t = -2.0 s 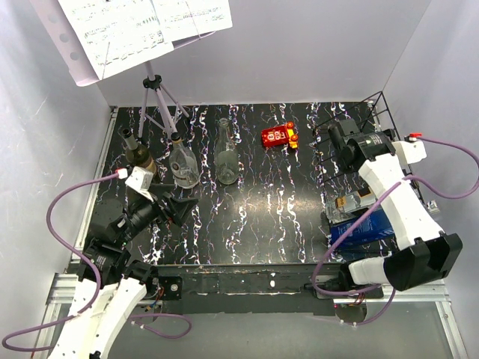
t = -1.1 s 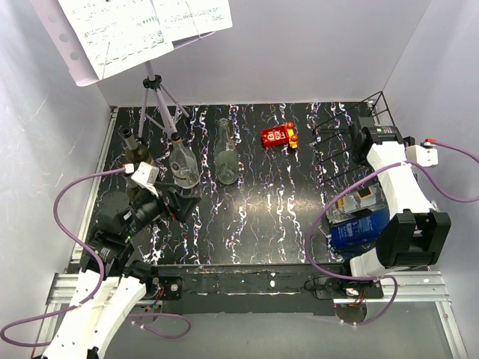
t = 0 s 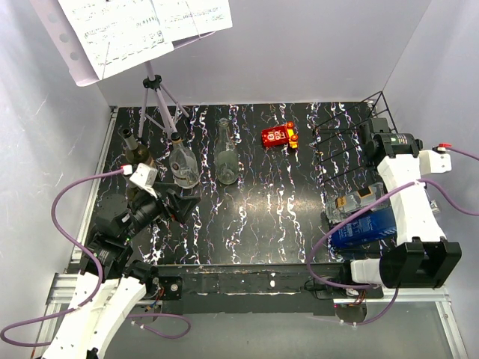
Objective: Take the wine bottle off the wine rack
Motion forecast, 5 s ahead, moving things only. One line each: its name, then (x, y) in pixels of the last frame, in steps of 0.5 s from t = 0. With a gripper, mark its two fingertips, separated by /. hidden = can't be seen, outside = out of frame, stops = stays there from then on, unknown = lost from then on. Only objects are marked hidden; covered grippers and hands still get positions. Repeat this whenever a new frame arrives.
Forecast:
clear square bottle with black and gold label: (361, 202) (361, 202) (361, 200) (361, 200) (358, 196) (358, 195) (360, 197) (367, 199) (366, 193) (364, 190) (358, 188)
tall blue bottle: (378, 224) (378, 224) (378, 224) (378, 224) (372, 218) (371, 216) (373, 219) (371, 222) (372, 217) stops
robot's right gripper: (403, 164)/(405, 189) (401, 172)/(404, 194) (404, 176)/(406, 192) (405, 178)/(408, 191) (393, 166)/(398, 178) (395, 168)/(400, 180) (398, 175)/(403, 186) (408, 178)/(412, 185) (396, 165)/(403, 171) (390, 163)/(397, 169) (384, 163)/(391, 169)

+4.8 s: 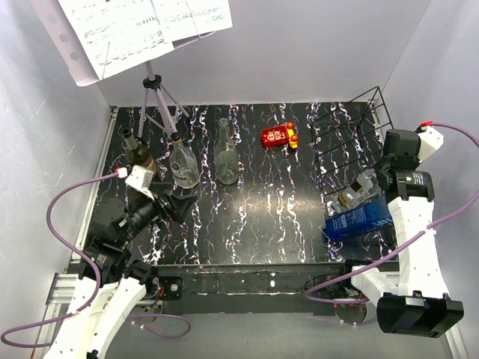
clear square bottle with black and gold label: (360, 189) (356, 187) (349, 182) (315, 183) (267, 190) (215, 196) (193, 197) stops
robot's left gripper: (172, 184)/(196, 195) (172, 184)/(196, 195) (172, 184)/(195, 195) (172, 184)/(195, 195) (169, 184)/(193, 195) (142, 184)/(170, 187) (127, 188)/(156, 185) (131, 187)/(159, 186) (146, 184)/(174, 189) stops
robot's right gripper: (386, 164)/(393, 170) (381, 161)/(388, 167) (371, 155)/(379, 158) (337, 146)/(345, 145) (266, 166)/(271, 161) (198, 179)/(202, 173) (181, 174)/(185, 167) (183, 152)/(196, 140) (286, 156)/(306, 160) (400, 169)/(419, 195) (416, 179)/(431, 200)

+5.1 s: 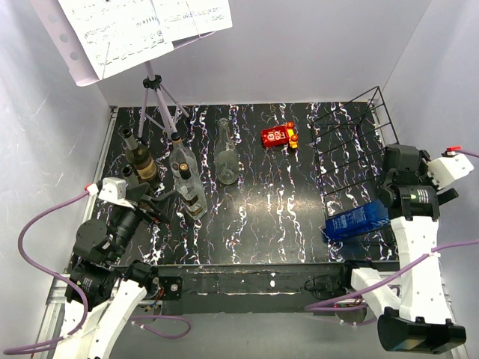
robot's right gripper: (415, 176)/(432, 200) (415, 165)/(424, 193) (411, 178)/(420, 205) (406, 161)/(413, 190) (397, 168)/(409, 197) (390, 173)/(403, 200) (386, 178)/(398, 204) (401, 172)/(414, 200) (394, 188)/(409, 214) (393, 189)/(406, 214) (392, 195)/(403, 217)

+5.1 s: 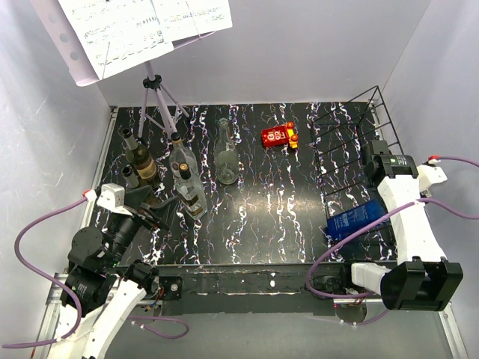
tall blue bottle: (373, 215) (389, 213) (383, 208) (351, 194) (289, 181) (249, 202) (238, 202) (237, 197) (238, 194) stops
robot's left gripper: (150, 186)/(177, 195) (150, 186)/(177, 195) (150, 186)/(177, 195) (149, 186)/(176, 194) (148, 186)/(175, 194) (147, 186)/(175, 194) (148, 186)/(175, 194) (148, 186)/(176, 194) (148, 186)/(176, 194) (151, 186)/(178, 195) (168, 187)/(192, 200)
robot's right gripper: (393, 196)/(403, 215) (403, 195)/(412, 215) (396, 188)/(412, 206) (352, 179)/(371, 186) (285, 176)/(295, 165) (245, 202)/(248, 183) (236, 199)/(238, 180) (234, 196)/(238, 172) (232, 185)/(238, 160) (254, 168)/(271, 151) (293, 192)/(317, 189)

